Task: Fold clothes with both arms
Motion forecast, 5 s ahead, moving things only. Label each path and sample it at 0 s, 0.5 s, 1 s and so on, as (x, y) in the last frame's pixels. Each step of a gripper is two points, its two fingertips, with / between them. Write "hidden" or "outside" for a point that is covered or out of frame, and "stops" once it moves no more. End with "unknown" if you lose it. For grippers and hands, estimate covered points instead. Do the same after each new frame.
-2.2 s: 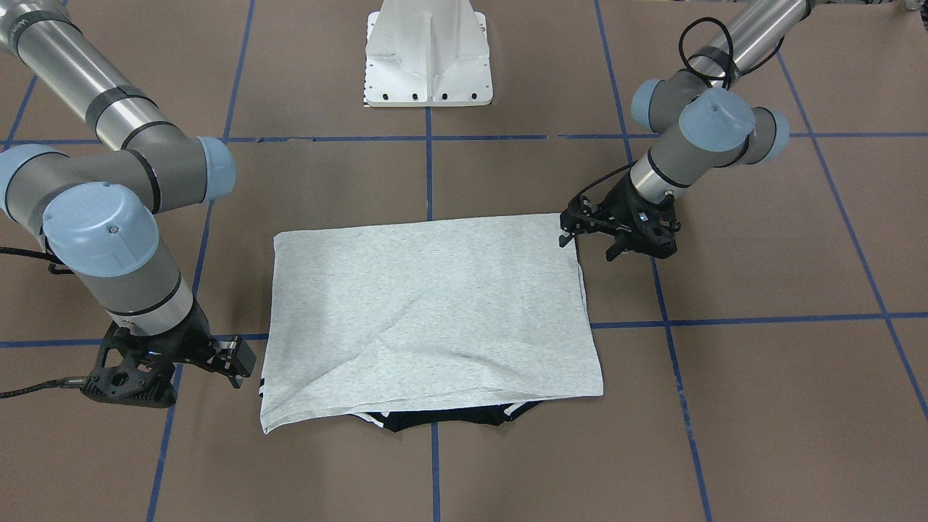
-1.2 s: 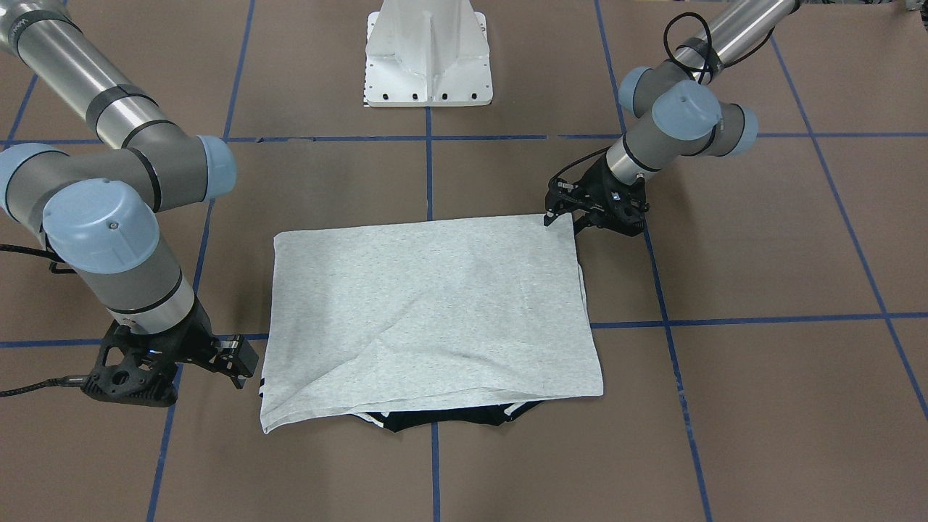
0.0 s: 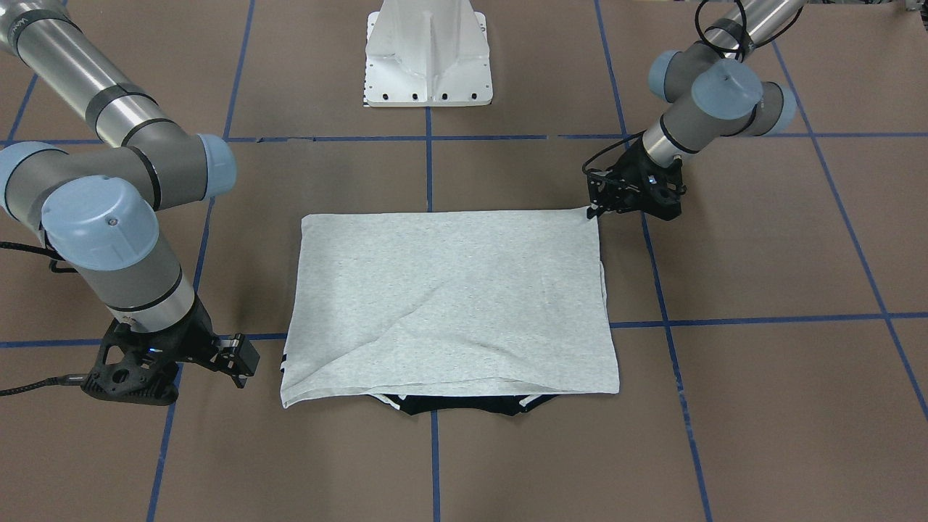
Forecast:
grey shirt with black trim: (452, 306) (512, 321) (544, 340) (560, 361) (568, 373) (568, 373) (568, 373) (568, 373) (566, 371) (529, 351) (495, 332)
robot's left gripper: (585, 216)/(585, 216) (681, 279)/(680, 279) (728, 386)/(728, 386) (731, 453)/(730, 453) (754, 456)/(709, 444) (760, 427)/(698, 406) stops
robot's right gripper: (242, 381)/(179, 375) (247, 379)/(184, 373) (281, 371)/(221, 364) (322, 365)/(264, 358) (412, 386)/(358, 375) (463, 385)/(413, 375) (464, 378)/(426, 371) (461, 374)/(430, 369) (448, 371)/(444, 371) (446, 348)/(443, 347) (382, 276)/(379, 275)

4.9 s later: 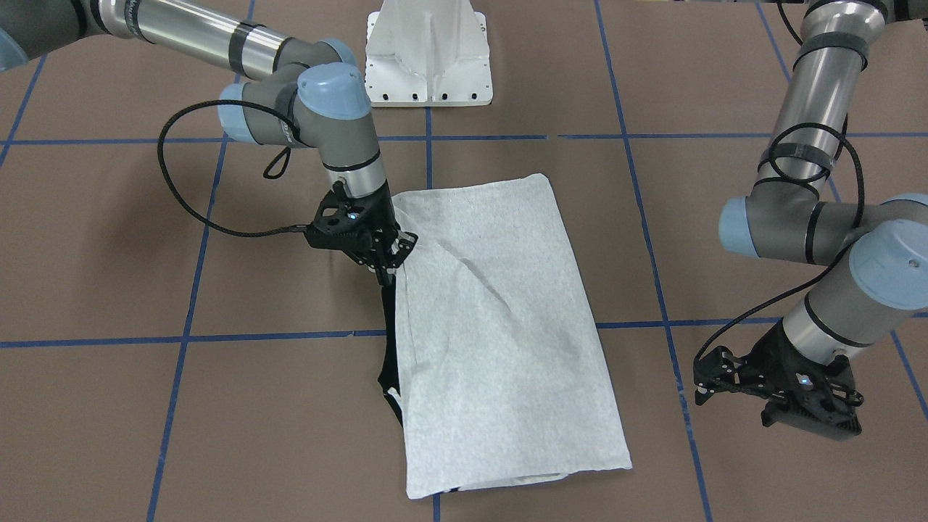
grey shirt with black trim: (497, 334) (483, 325) (468, 316) (461, 312) stops
robot's left gripper: (760, 422)/(698, 401) (760, 422)/(698, 401) (761, 420)/(700, 400) (738, 388)/(682, 367) (656, 265)/(610, 246) (574, 203)/(534, 189) (544, 183)/(506, 173) (538, 176)/(501, 167) (536, 176)/(501, 167) (533, 176)/(503, 169) (521, 175)/(510, 173)
robot's right gripper: (390, 284)/(387, 284) (358, 256)/(353, 255) (379, 245)/(338, 243) (395, 204)/(348, 201) (397, 171)/(355, 167) stops

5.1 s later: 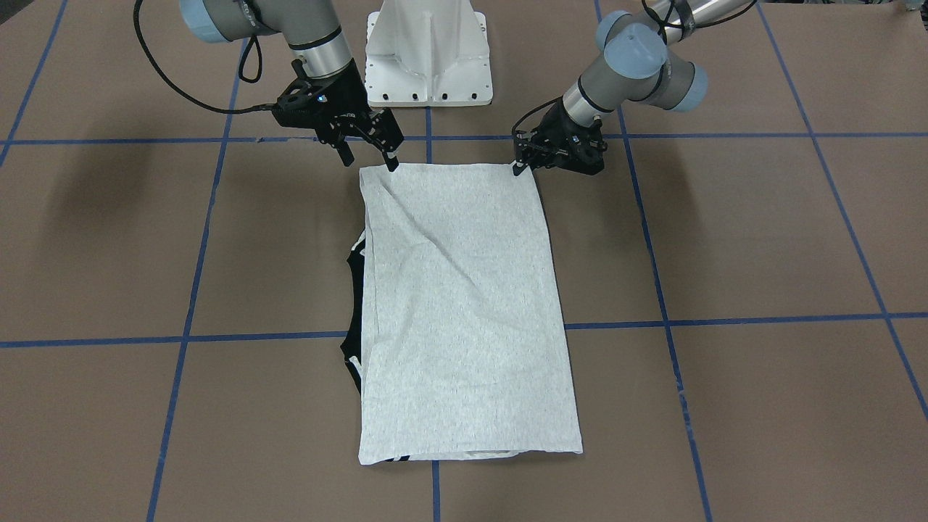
grey shirt with black trim: (461, 312) (461, 311) (461, 310) (461, 309) (461, 308) (461, 307) (459, 296) (457, 281) (453, 258) (444, 218) (440, 208)
robot's left gripper: (519, 175)/(512, 173) (514, 172)/(513, 171) (511, 167)/(509, 167) (509, 162)/(507, 161) (509, 161)/(507, 161) (509, 161)/(507, 161) (509, 161)/(507, 161) (506, 158)/(505, 157) (496, 94)/(494, 93) (497, 33)/(496, 32) (495, 119)/(494, 118)
robot's right gripper: (393, 169)/(352, 164) (394, 166)/(356, 155) (392, 175)/(360, 156) (401, 182)/(370, 163) (405, 185)/(377, 165) (410, 187)/(383, 168) (406, 183)/(396, 175) (405, 175)/(402, 173) (387, 107)/(384, 105) (366, 59)/(363, 56) (386, 133)/(382, 131)

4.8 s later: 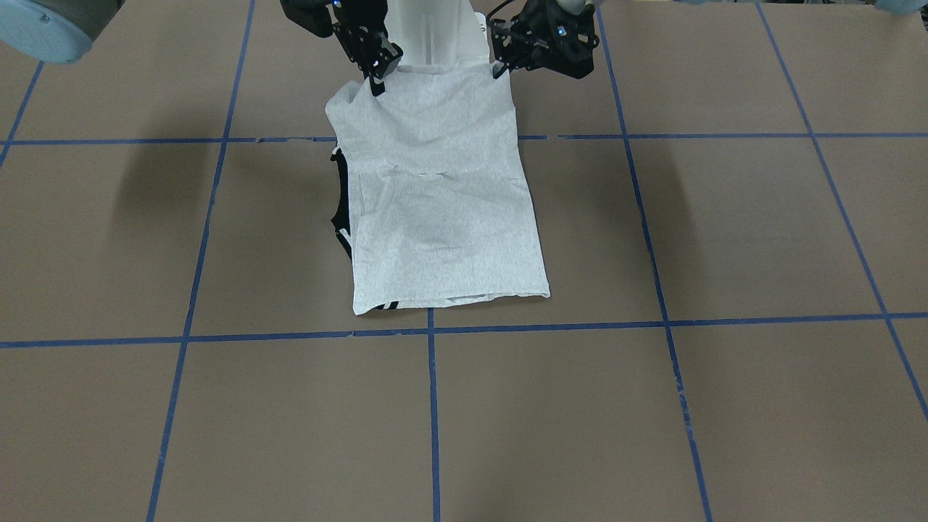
grey shirt with black trim: (439, 194) (441, 227) (443, 236) (445, 242) stops
robot's left gripper: (495, 76)/(494, 75) (506, 164)/(504, 164) (517, 203)/(515, 203) (522, 241)/(520, 241) (524, 247)/(522, 247) (561, 252)/(526, 246) (603, 262)/(553, 247) (605, 262)/(554, 247) (604, 261)/(554, 246) (572, 240)/(523, 225) (523, 198)/(481, 181)
robot's right gripper: (378, 95)/(374, 92) (386, 176)/(382, 174) (388, 203)/(384, 201) (390, 236)/(386, 233) (392, 266)/(387, 263) (412, 267)/(379, 252) (444, 241)/(399, 225) (424, 278)/(378, 262) (353, 359)/(301, 337) (303, 393)/(244, 370) (301, 395)/(242, 374)

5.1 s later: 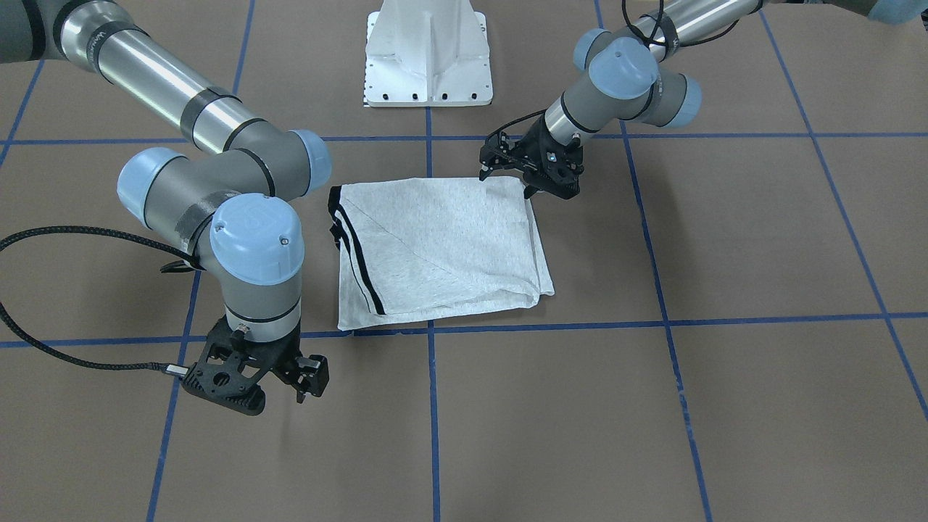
robot's left gripper: (521, 196)/(480, 178) (517, 194)/(477, 176) (513, 193)/(474, 176) (513, 200)/(473, 184) (513, 202)/(473, 186) (503, 195)/(480, 185) (512, 185)/(498, 180) (510, 178)/(506, 177) (516, 173)/(511, 171) (537, 160)/(512, 148) (519, 185)/(493, 177)

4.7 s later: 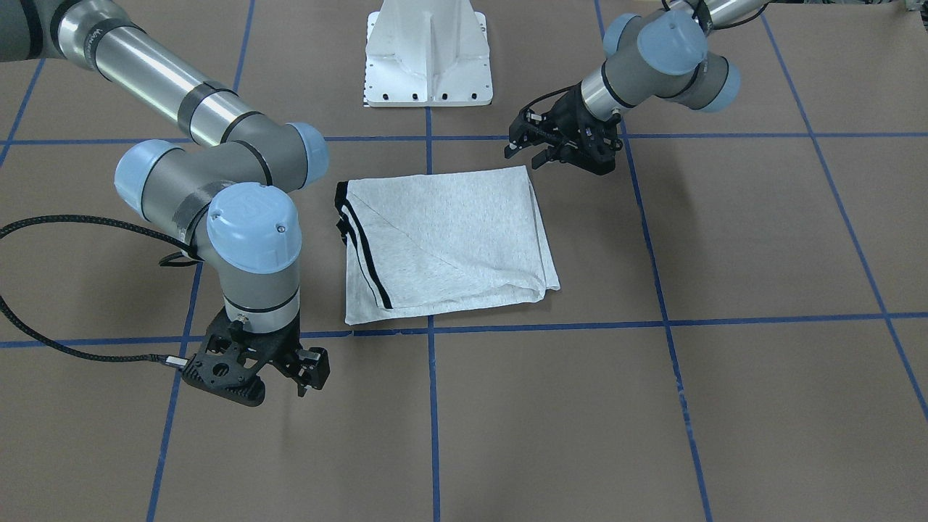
robot's left gripper: (530, 164)/(505, 154) (518, 187)/(493, 180) (516, 183)/(491, 176) (517, 179)/(492, 172) (531, 179)/(492, 167) (599, 186)/(549, 167) (763, 208)/(700, 188) outside/(864, 178) outside outside outside
robot's right gripper: (302, 389)/(243, 368) (299, 389)/(241, 368) (298, 389)/(239, 368) (297, 388)/(239, 367) (286, 383)/(224, 366) (138, 371)/(62, 371) outside outside outside stops

